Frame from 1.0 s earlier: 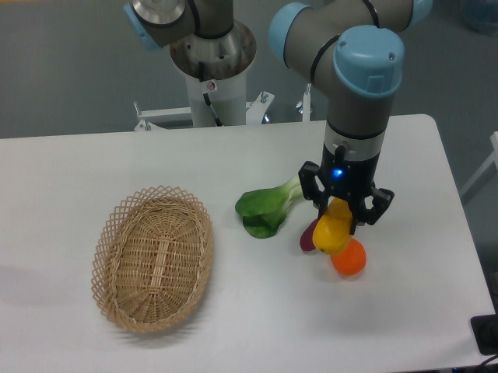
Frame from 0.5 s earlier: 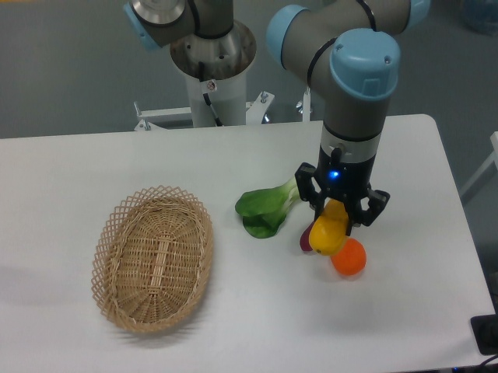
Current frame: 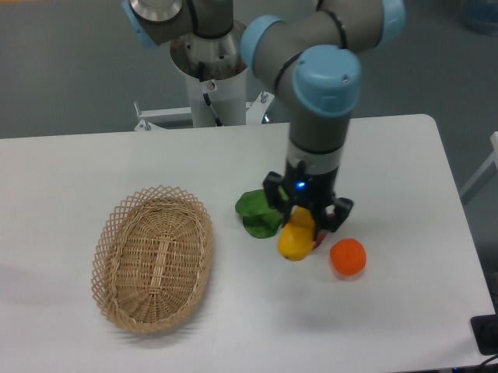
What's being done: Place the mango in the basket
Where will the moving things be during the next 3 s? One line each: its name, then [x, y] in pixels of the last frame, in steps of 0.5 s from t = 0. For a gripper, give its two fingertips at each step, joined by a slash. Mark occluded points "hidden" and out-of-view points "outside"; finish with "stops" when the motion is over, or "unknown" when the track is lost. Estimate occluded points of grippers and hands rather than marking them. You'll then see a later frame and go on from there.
yellow mango: [298, 232] [222, 254] [171, 265] [145, 271] [140, 275] stops
gripper: [313, 252]/[286, 242] [235, 274]/[209, 266] [169, 286]/[145, 277] [151, 295]/[126, 284] [156, 298]/[121, 281] [176, 293]/[134, 278] [232, 286]/[186, 270]

